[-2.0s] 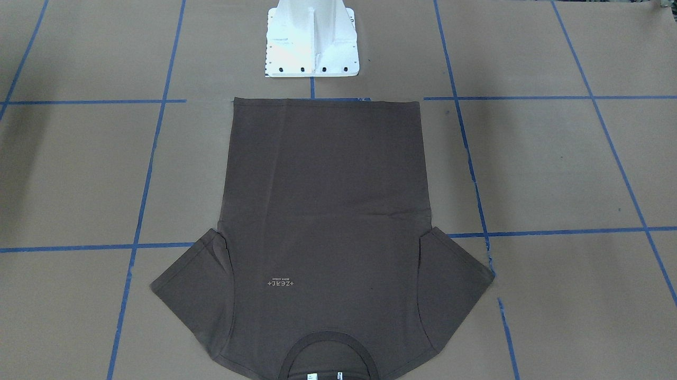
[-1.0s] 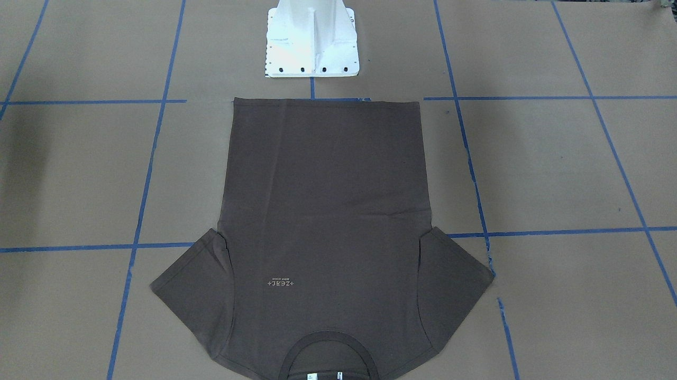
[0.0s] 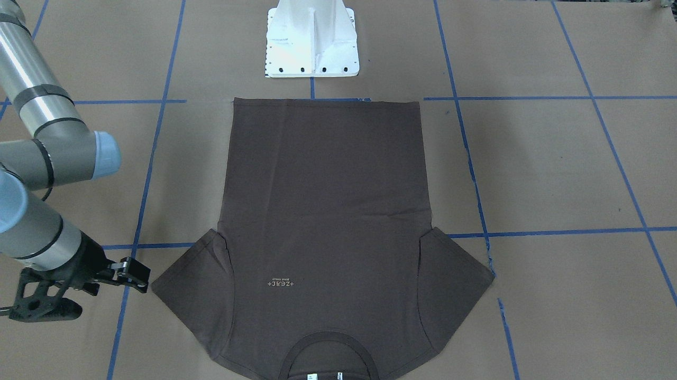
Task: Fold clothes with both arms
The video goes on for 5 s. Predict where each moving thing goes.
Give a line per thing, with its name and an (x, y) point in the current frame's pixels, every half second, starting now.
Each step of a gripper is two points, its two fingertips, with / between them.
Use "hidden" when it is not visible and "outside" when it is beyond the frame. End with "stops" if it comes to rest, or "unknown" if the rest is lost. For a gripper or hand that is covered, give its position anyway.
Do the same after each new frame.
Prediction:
robot's left gripper: outside outside outside outside outside outside outside outside outside outside (647, 213)/(604, 208)
robot's right gripper: (144, 288)/(99, 291) (169, 288)/(129, 288) (174, 286)/(135, 286) (172, 286)/(138, 286) (170, 287)/(143, 286) (162, 288)/(161, 288) (185, 290)/(184, 290) (255, 280)/(255, 280) (279, 271)/(271, 274) (292, 265)/(257, 273) (245, 250)/(201, 253)

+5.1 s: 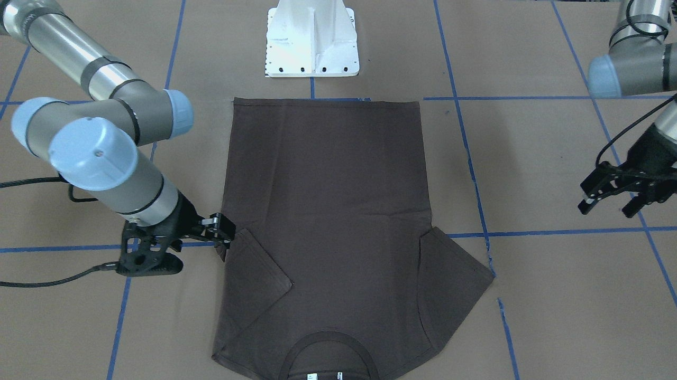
dark brown T-shirt: (336, 247) (336, 247) (336, 247) (336, 247) (336, 247) (335, 247) (334, 246) (331, 245) (327, 244) stops
robot's left gripper: (628, 216)/(586, 212) (529, 249)/(490, 251) (510, 269)/(474, 272) (503, 277)/(467, 280) (501, 279)/(470, 282) (486, 283)/(481, 284) (469, 284)/(468, 285) (430, 280)/(429, 280) (382, 259)/(381, 259) (371, 256)/(370, 256) (376, 248)/(353, 251)
robot's right gripper: (231, 246)/(187, 249) (147, 237)/(102, 242) (141, 236)/(96, 242) (143, 236)/(99, 242) stops

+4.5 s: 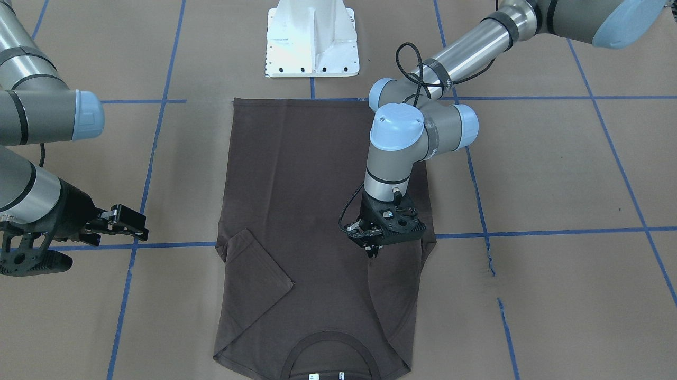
robot's left gripper: (371, 256)/(370, 256) (376, 248)/(353, 251) (403, 208)/(363, 207) (428, 182)/(388, 179) (431, 180)/(392, 176) (432, 180)/(392, 177) (432, 180)/(392, 176) (432, 180)/(392, 176) (431, 180)/(392, 176) (431, 179)/(391, 175) (438, 173)/(399, 171)
robot's right gripper: (145, 236)/(101, 242) (146, 233)/(102, 238) (181, 182)/(141, 184) (245, 122)/(211, 121) (253, 101)/(222, 100) (253, 102)/(222, 100) (251, 106)/(220, 104) (250, 105)/(224, 103) (245, 106)/(230, 105) (238, 106)/(237, 105) (239, 104)/(238, 104)

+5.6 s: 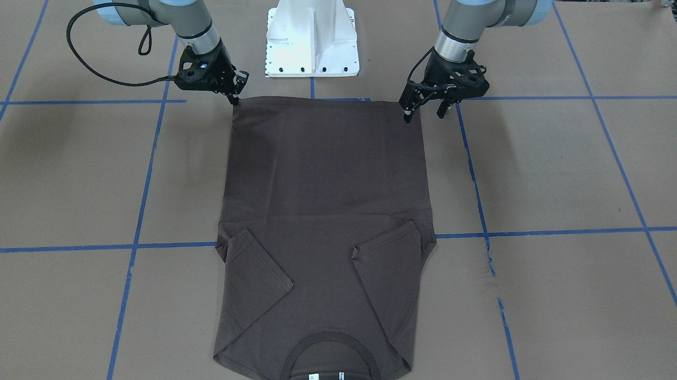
dark brown T-shirt: (323, 242) (323, 242) (323, 242) (323, 241) (324, 241) (325, 240) (322, 230) (318, 218) (312, 197) (306, 177) (308, 198)
robot's left gripper: (437, 118)/(407, 122) (425, 106)/(398, 112) (429, 105)/(403, 112) (429, 105)/(403, 111) (425, 106)/(404, 111) (414, 109)/(413, 109) (409, 93)/(408, 94) (387, 65)/(386, 65) (383, 35)/(382, 35) (379, 43)/(378, 43) (399, 101)/(398, 101)
robot's right gripper: (236, 103)/(236, 103) (238, 101)/(237, 101) (238, 101)/(237, 101) (236, 102)/(236, 102) (235, 103)/(235, 103) (235, 103)/(234, 103) (226, 98)/(226, 98) (213, 72)/(212, 72) (200, 39)/(199, 39) (202, 63)/(201, 63) (198, 137)/(197, 137)

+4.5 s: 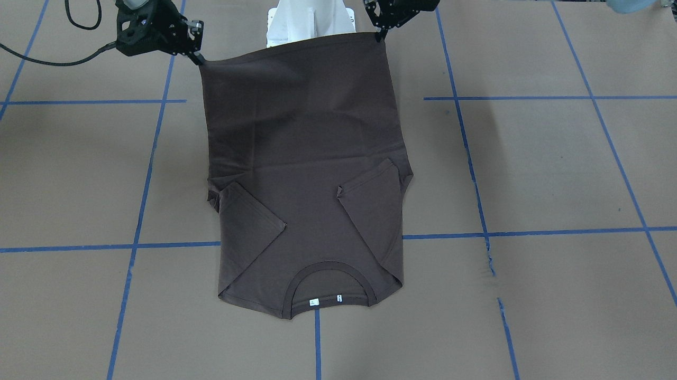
dark brown T-shirt: (306, 176) (309, 198) (311, 220) (312, 228) (311, 231) stops
robot's left gripper: (379, 43)/(379, 43) (400, 103)/(399, 103) (418, 166)/(416, 166) (434, 211)/(433, 211) (433, 236)/(432, 236) (436, 250)/(435, 251) (433, 257)/(432, 257) (431, 258)/(430, 258) (438, 256)/(416, 259) (445, 250)/(404, 257) (443, 249)/(402, 255)
robot's right gripper: (202, 64)/(201, 64) (197, 139)/(197, 139) (194, 205)/(193, 205) (189, 238)/(188, 238) (195, 251)/(194, 251) (195, 264)/(194, 264) (194, 275)/(193, 274) (196, 275)/(195, 275) (199, 276)/(188, 275) (225, 244)/(189, 243) (230, 193)/(195, 192)

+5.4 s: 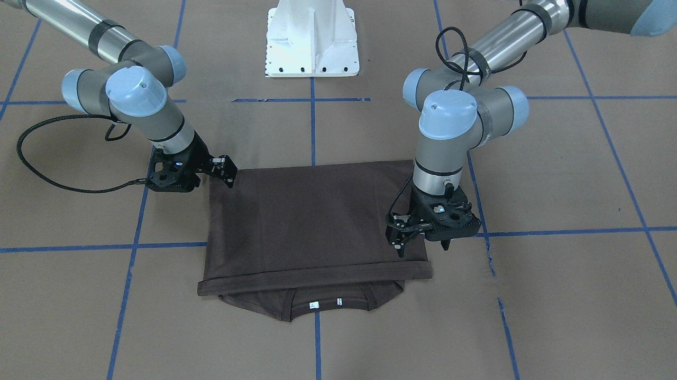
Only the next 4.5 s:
dark brown T-shirt: (311, 235) (311, 235) (302, 226) (272, 195) (251, 169) (235, 146) stops
robot's left gripper: (442, 249)/(401, 255) (443, 248)/(402, 254) (443, 248)/(402, 253) (440, 247)/(399, 252) (429, 238)/(388, 241) (401, 183)/(366, 185) (355, 116)/(327, 123) (347, 114)/(323, 121) (348, 119)/(325, 127) (342, 127)/(330, 131)
robot's right gripper: (232, 185)/(199, 185) (231, 184)/(208, 183) (217, 181)/(216, 181) (198, 137)/(197, 137) (182, 62)/(178, 62) (199, 55)/(172, 60) (199, 70)/(166, 76) (197, 75)/(164, 81) stops

